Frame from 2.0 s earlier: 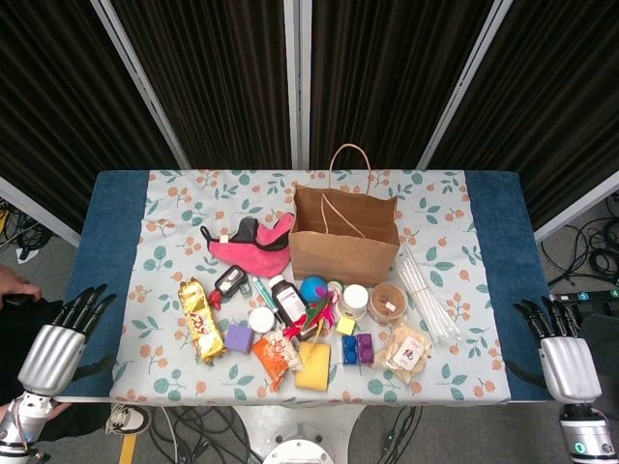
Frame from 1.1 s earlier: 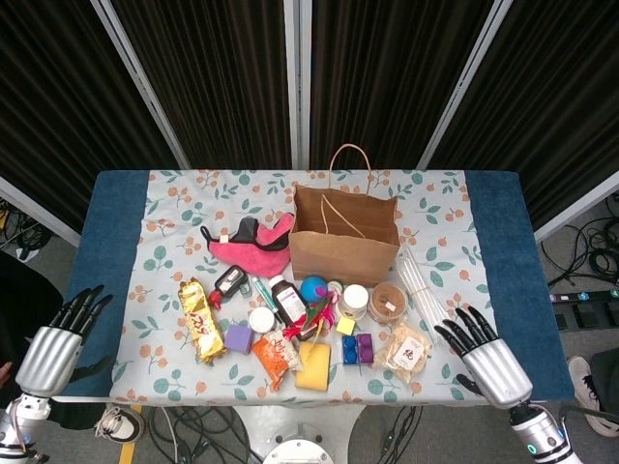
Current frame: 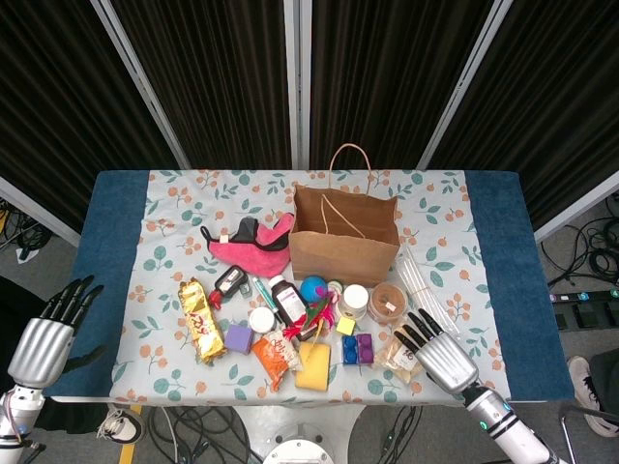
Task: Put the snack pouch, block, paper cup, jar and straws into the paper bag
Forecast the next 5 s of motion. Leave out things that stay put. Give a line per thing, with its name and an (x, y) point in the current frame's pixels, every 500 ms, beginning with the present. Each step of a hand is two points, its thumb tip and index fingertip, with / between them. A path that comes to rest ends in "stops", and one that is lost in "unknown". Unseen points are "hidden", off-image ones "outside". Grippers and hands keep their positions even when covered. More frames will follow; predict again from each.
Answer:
clear snack pouch: (404, 352) (405, 359) (411, 355) (416, 279) (368, 224) (364, 204) (375, 201) (349, 214) hidden hidden hidden
right robot hand: (427, 374)/(394, 333) (418, 372)/(395, 342) (426, 367)/(406, 337) (432, 303)/(419, 265) (377, 246)/(372, 202) (368, 230)/(375, 185) (377, 229)/(390, 184) (353, 233)/(362, 189) (371, 231)/(385, 177) (439, 273)/(439, 218) (431, 327)/(415, 282)

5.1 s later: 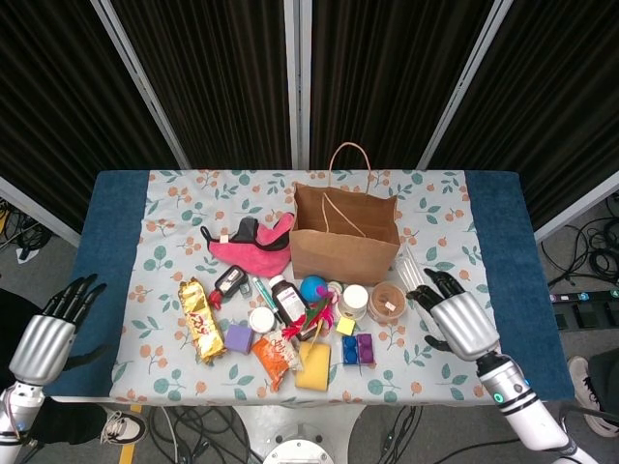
blue and purple block: (358, 349) (358, 349) (358, 349) (358, 349) (358, 351) (359, 346) (368, 296) (382, 226) (384, 196) (363, 216) (346, 230)
small yellow cube: (345, 326) (345, 326) (345, 326) (345, 326) (345, 326) (344, 321) (345, 331) (348, 349) stops
left robot hand: (106, 346)/(105, 284) (99, 344)/(94, 281) (91, 342)/(84, 280) (86, 340)/(79, 277) (84, 339)/(76, 276) (84, 338)/(77, 276) (90, 338)/(84, 275) (95, 336)/(90, 273) (93, 334)/(87, 270) (96, 335)/(91, 272) (104, 337)/(100, 274)
right robot hand: (426, 337)/(406, 296) (399, 372)/(375, 332) (383, 375)/(363, 331) (373, 371)/(355, 325) (368, 371)/(354, 330) (366, 365)/(355, 328) (375, 319)/(369, 278) (387, 254)/(388, 209) (385, 219)/(389, 177) (375, 238)/(375, 188) (403, 245)/(410, 176)

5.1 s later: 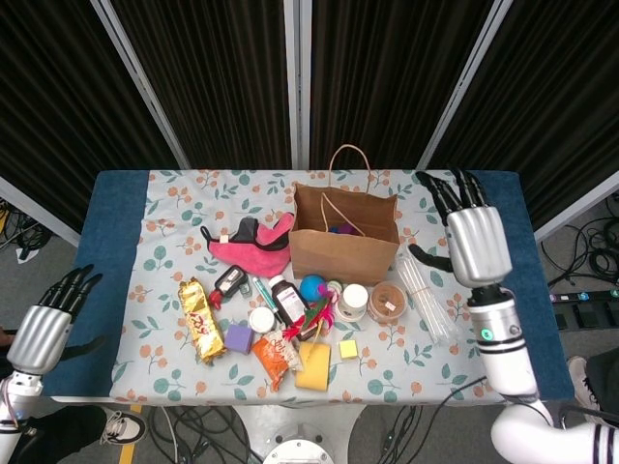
white paper cup: (352, 303) (352, 303) (352, 303) (352, 303) (352, 303) (351, 311) (346, 302) (349, 273) (383, 201) (373, 212) (367, 236)
right robot hand: (409, 246)/(417, 173) (424, 321)/(419, 260) (390, 335)/(375, 280) (372, 329)/(354, 280) (365, 330)/(349, 280) (361, 328)/(350, 291) (356, 320)/(348, 285) (361, 298)/(356, 258) (392, 231)/(394, 187) (388, 235)/(389, 188) (410, 245)/(426, 179)

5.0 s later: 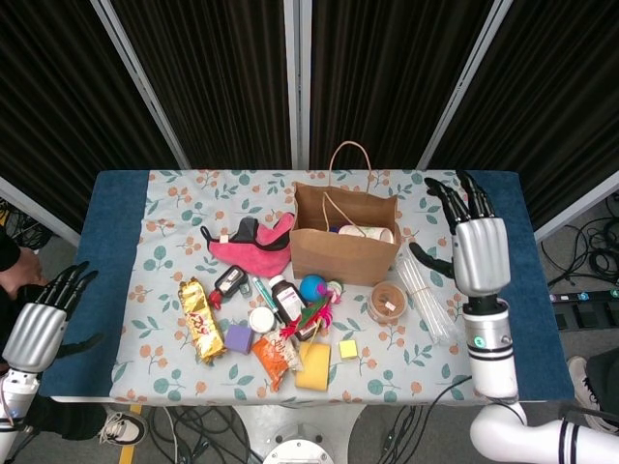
clear jar with brown contents: (387, 303) (387, 303) (387, 303) (387, 303) (387, 303) (384, 306) (385, 308) (389, 307) (401, 242) (373, 205) (370, 213)
right robot hand: (410, 245)/(426, 179) (423, 327)/(426, 270) (404, 333)/(407, 280) (392, 326)/(395, 275) (388, 326)/(391, 276) (380, 327)/(382, 280) (379, 327)/(380, 282) (383, 328)/(384, 282) (393, 268)/(405, 214) (367, 229)/(375, 174) (366, 236)/(373, 171)

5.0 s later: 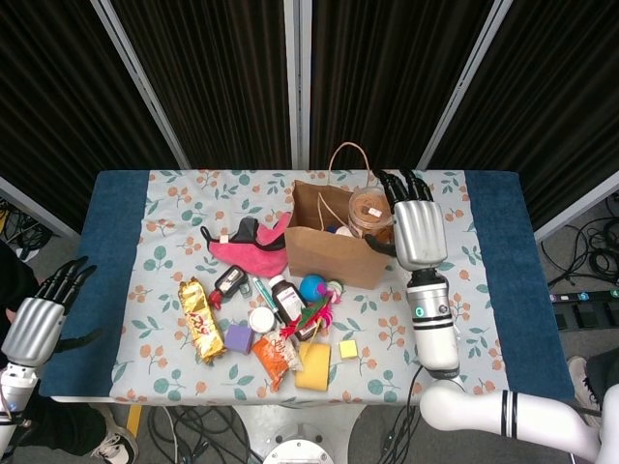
clear jar with brown contents: (370, 213) (368, 231) stops
left robot hand: (102, 330)/(97, 266) (103, 331)/(99, 268) (110, 337)/(108, 275) (110, 341)/(109, 278) (106, 341)/(103, 277) (110, 341)/(107, 279) (107, 345)/(103, 282) (107, 344)/(103, 280) (112, 331)/(108, 269) (114, 314)/(110, 252) (112, 307)/(107, 247)
right robot hand: (366, 236)/(373, 171) (400, 242)/(414, 174) (452, 298)/(471, 240) (420, 316)/(453, 263) (418, 320)/(449, 268) (431, 334)/(444, 275) (451, 320)/(458, 260) (469, 297)/(468, 235) (473, 279)/(449, 250) (443, 291)/(414, 281) (430, 299)/(402, 297)

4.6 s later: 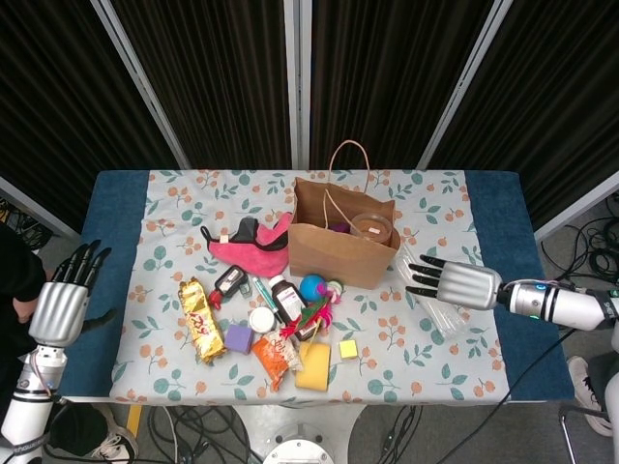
pack of clear straws: (430, 293) (430, 293) (430, 293) (430, 293) (420, 293) (394, 296) (399, 298) (398, 298) (403, 299) (405, 304) (399, 305)
left robot hand: (114, 310)/(110, 248) (111, 306)/(106, 246) (111, 304)/(105, 244) (109, 302)/(101, 242) (102, 302)/(92, 242) (101, 303)/(89, 242) (108, 303)/(98, 242) (107, 301)/(97, 240) (104, 300)/(94, 240) (103, 302)/(90, 241) (103, 308)/(89, 246)
right robot hand: (435, 295)/(406, 288) (428, 301)/(400, 299) (428, 302)/(403, 300) (426, 304)/(401, 303) (406, 309)/(377, 311) (379, 308)/(341, 309) (400, 304)/(366, 298) (404, 314)/(374, 310) (402, 319)/(378, 319) (401, 327)/(379, 327) (393, 341)/(371, 337)

